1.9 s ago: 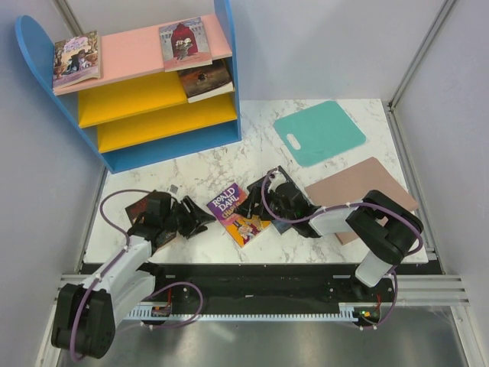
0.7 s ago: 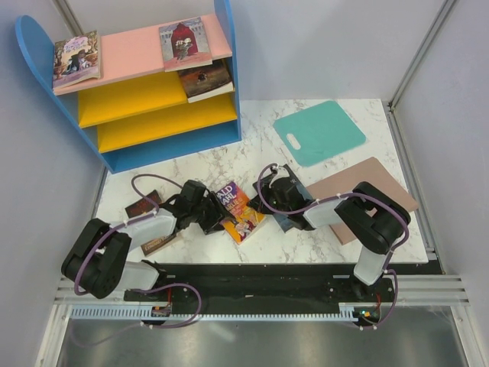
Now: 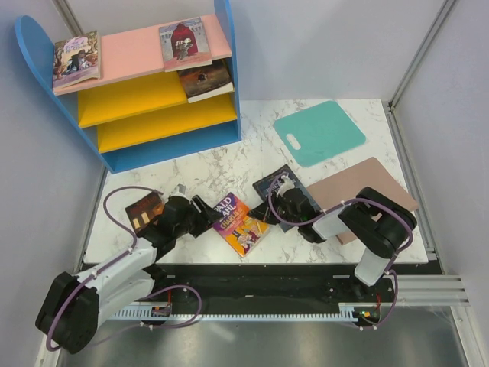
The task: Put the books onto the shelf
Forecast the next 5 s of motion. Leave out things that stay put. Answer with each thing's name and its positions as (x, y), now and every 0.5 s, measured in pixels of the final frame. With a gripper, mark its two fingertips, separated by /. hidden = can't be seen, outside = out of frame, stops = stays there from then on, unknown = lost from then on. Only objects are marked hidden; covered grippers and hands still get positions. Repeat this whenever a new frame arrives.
purple and orange Roald Dahl book: (238, 224) (233, 205) (228, 191) (224, 186) (225, 177) (231, 160) (230, 140) (222, 121) (214, 102) (209, 94) (207, 93)
robot's left gripper: (212, 223)/(222, 214) (213, 217)/(221, 208) (213, 222)/(219, 214) (222, 214)/(226, 209) (226, 201)/(226, 201) (227, 184)/(227, 184) (220, 165)/(220, 165) (209, 145)/(209, 144) (202, 123)/(202, 122) (204, 120)/(204, 120) (200, 122)/(200, 121)
robot's right gripper: (250, 213)/(250, 213) (247, 197)/(247, 197) (243, 183)/(243, 183) (239, 179)/(239, 179) (238, 176)/(247, 181) (256, 185)/(270, 191) (274, 208)/(292, 214) (266, 205)/(284, 210) stops

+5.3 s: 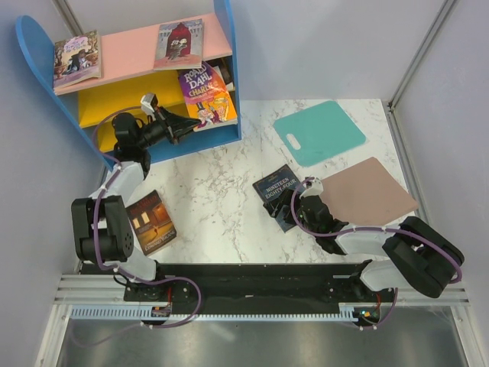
purple and orange Roald Dahl book: (207, 93) (207, 100) (205, 98) (204, 88) (202, 89) (201, 94) (196, 101) (179, 111) (164, 116) (152, 111) (146, 100)
robot's left gripper: (200, 122)/(200, 121) (199, 127)/(199, 127) (195, 129)/(195, 129) (193, 108)/(193, 107) (194, 116)/(194, 115) (193, 121)/(193, 121) (188, 131)/(188, 131) (168, 141)/(168, 141) (159, 145)/(159, 145) (150, 133)/(150, 133) (143, 122)/(143, 121)

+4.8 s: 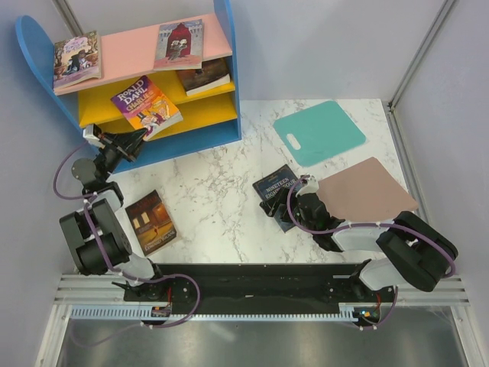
purple and orange Roald Dahl book: (146, 107) (145, 87) (177, 74) (191, 67) (199, 63) (200, 61) (199, 62) (197, 65) (193, 68) (192, 72) (194, 75)
robot's left gripper: (147, 129)/(147, 129) (144, 108)/(144, 108) (172, 92)/(172, 92) (192, 83)/(192, 83) (192, 78)/(192, 78) (192, 78)/(191, 75) (193, 82)/(191, 74) (192, 85)/(190, 76) (189, 90)/(188, 79) (189, 93)/(189, 93) (190, 94)/(190, 94)

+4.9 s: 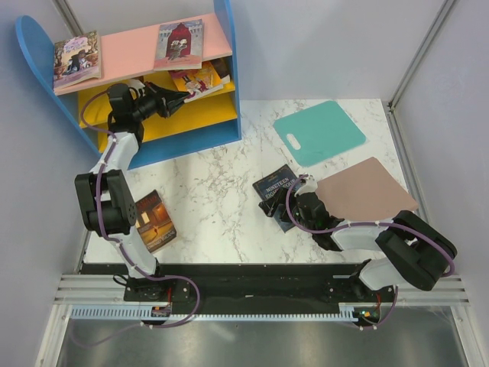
purple and orange Roald Dahl book: (193, 75) (195, 76) (196, 76) (198, 75) (203, 72) (205, 69) (203, 67) (203, 65) (202, 64) (200, 65) (199, 67)
robot's left gripper: (190, 95)/(190, 95) (192, 98)/(192, 92) (193, 103)/(193, 94) (193, 102)/(193, 100) (195, 94)/(195, 93) (197, 91)/(197, 90) (198, 89)/(197, 86) (195, 82)/(194, 78) (194, 83)/(193, 75) (193, 87)/(193, 77) (191, 93)/(193, 81)

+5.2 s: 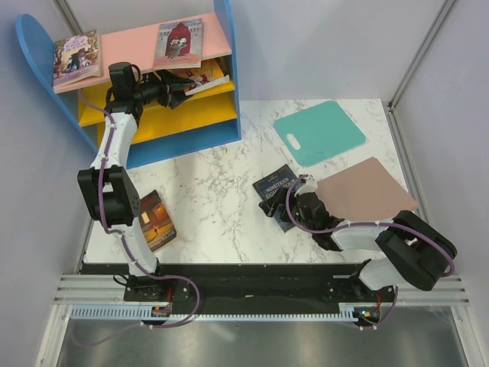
robot's left gripper: (192, 94)/(193, 82) (193, 100)/(195, 90) (193, 106)/(195, 99) (192, 102)/(192, 102) (190, 100)/(190, 100) (190, 96)/(190, 96) (191, 101)/(191, 101) (195, 102)/(195, 102) (195, 101)/(195, 101) (193, 99)/(193, 99) (191, 98)/(191, 98)

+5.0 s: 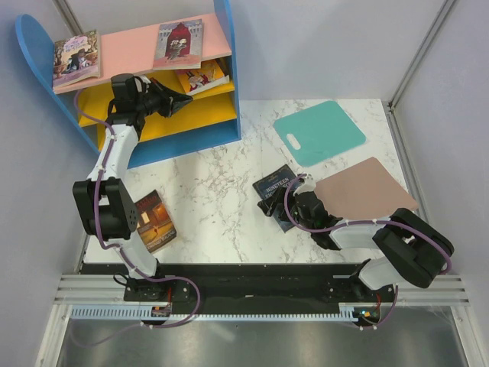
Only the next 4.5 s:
robot's left gripper: (191, 98)/(191, 98) (192, 89)/(192, 89) (194, 92)/(194, 92) (205, 125)/(205, 125) (203, 144)/(203, 144) (163, 63)/(163, 63) (153, 62)/(153, 62) (139, 62)/(139, 62) (153, 63)/(153, 63) (164, 60)/(164, 60)

